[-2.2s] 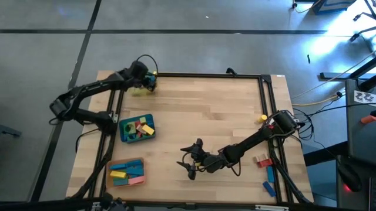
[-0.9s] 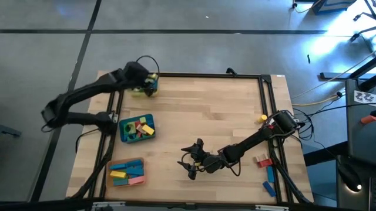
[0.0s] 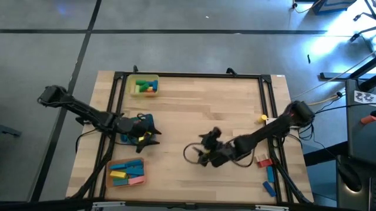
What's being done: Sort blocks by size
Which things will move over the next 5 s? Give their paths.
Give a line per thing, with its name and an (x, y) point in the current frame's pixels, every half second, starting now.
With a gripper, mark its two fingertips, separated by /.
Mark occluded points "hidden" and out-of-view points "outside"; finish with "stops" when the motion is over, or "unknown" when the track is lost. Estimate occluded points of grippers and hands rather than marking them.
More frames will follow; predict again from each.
yellow cylinder block: (262, 118) hidden (262, 118) (262, 118) (262, 118) (262, 118) (262, 118) (261, 120) hidden (206, 125) (193, 139)
robot's left gripper: (162, 134)/(160, 143) (163, 138)/(161, 146) (163, 137)/(162, 146) (163, 137)/(162, 146) (163, 137)/(162, 146) (163, 137)/(162, 146) (163, 137)/(162, 146) (163, 137)/(162, 146) (163, 137)/(162, 146) (163, 137)/(162, 145) (170, 146)/(167, 155)
robot's right gripper: (192, 147)/(198, 137) (225, 125)/(233, 116) (244, 119)/(253, 112) (252, 122)/(259, 113) (256, 123)/(261, 113) (265, 125)/(269, 116) (262, 126)/(267, 117) (263, 124)/(266, 119) (242, 118)/(245, 114) (207, 128)/(210, 124) (189, 146)/(191, 141)

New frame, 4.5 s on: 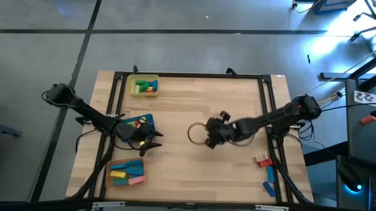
yellow cylinder block: (206, 125) (193, 139) (182, 151) (179, 152) (178, 153) (177, 152) hidden hidden hidden hidden hidden
robot's left gripper: (163, 137)/(162, 145) (170, 146)/(167, 155) (181, 152)/(178, 162) (178, 143)/(177, 154) (182, 147)/(180, 156) (180, 148)/(180, 154) (161, 109)/(163, 114) (145, 81)/(148, 84) (139, 84)/(142, 87) (136, 84)/(142, 89) (144, 78)/(150, 85)
robot's right gripper: (207, 128)/(210, 124) (189, 146)/(191, 141) (179, 154)/(180, 149) (179, 155)/(180, 149) (174, 157)/(175, 151) (173, 158)/(176, 148) (175, 157)/(181, 142) stops

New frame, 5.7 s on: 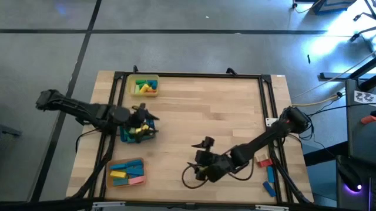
plain wooden block: (261, 158) (261, 158) (261, 158) (261, 158) (261, 158) hidden hidden hidden (180, 155) (175, 153) (173, 154)
robot's left gripper: (159, 119)/(159, 130) (161, 137)/(159, 148) (162, 146)/(160, 157) (161, 147)/(160, 158) (161, 148)/(159, 159) (161, 148)/(159, 159) (161, 148)/(159, 159) (164, 146)/(162, 157) (169, 144)/(167, 155) (176, 147)/(175, 157) (176, 151)/(175, 156)
robot's right gripper: (186, 161)/(191, 146) (221, 158)/(231, 147) (247, 163)/(259, 156) (250, 162)/(258, 158) (253, 163)/(261, 159) (254, 162)/(258, 160) (240, 161)/(242, 160) (200, 162)/(201, 160) (178, 160)/(179, 158) (174, 158)/(174, 156) (174, 159)/(174, 155)

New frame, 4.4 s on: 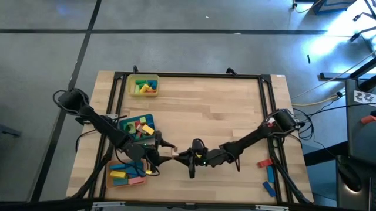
plain wooden block: (175, 152) (175, 154) (169, 155) hidden hidden hidden (140, 129) stops
robot's left gripper: (175, 147)/(173, 157) (177, 150)/(176, 155) (162, 144)/(161, 149) (134, 126)/(135, 131) (127, 132)/(128, 137) (134, 131)/(135, 139) (159, 149)/(157, 159) stops
robot's right gripper: (174, 157)/(175, 156) (174, 158)/(174, 155) (174, 167)/(175, 155) (175, 166)/(177, 153) (175, 166)/(177, 153) (175, 166)/(177, 153) (179, 164)/(182, 151) (216, 157)/(222, 145) (246, 167)/(251, 154) (262, 172)/(264, 159) (261, 170)/(263, 157)

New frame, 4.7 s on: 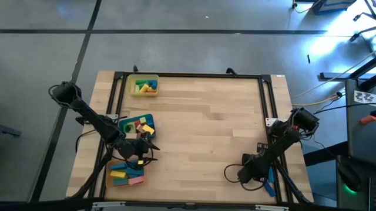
red block: hidden hidden hidden hidden hidden (177, 159) (177, 159) (175, 159) (157, 144) (140, 130) hidden
robot's left gripper: (160, 150)/(158, 159) (160, 150)/(158, 159) (160, 150)/(158, 159) (162, 151)/(160, 160) (166, 147)/(165, 156) (177, 154)/(174, 165) (181, 158)/(179, 165) (179, 159)/(178, 164) (161, 146)/(161, 151) (135, 129)/(136, 133) (130, 127)/(131, 132)
robot's right gripper: (263, 169)/(266, 156) (261, 168)/(262, 158) (260, 163)/(261, 158) (224, 160)/(228, 156) (197, 162)/(200, 157) (177, 163)/(179, 157) (175, 163)/(177, 158) (174, 168)/(177, 157) (177, 174)/(179, 158) stops

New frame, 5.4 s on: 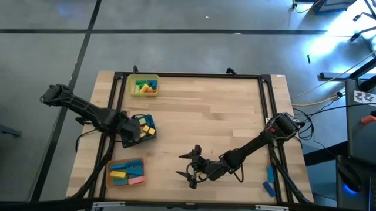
dark blue block: (269, 189) (269, 189) (269, 189) (269, 189) (269, 189) hidden (267, 188) hidden hidden hidden (242, 166)
robot's left gripper: (130, 128)/(132, 136) (155, 137)/(154, 146) (164, 156)/(161, 165) stops
robot's right gripper: (176, 171)/(179, 157) (176, 171)/(179, 157) (196, 174)/(200, 161) (237, 183)/(242, 179) (265, 188)/(266, 187) (269, 186)/(269, 186) (260, 175)/(260, 175) (263, 171)/(263, 171) (273, 176)/(273, 176) (253, 178)/(253, 177) (244, 180)/(246, 179)

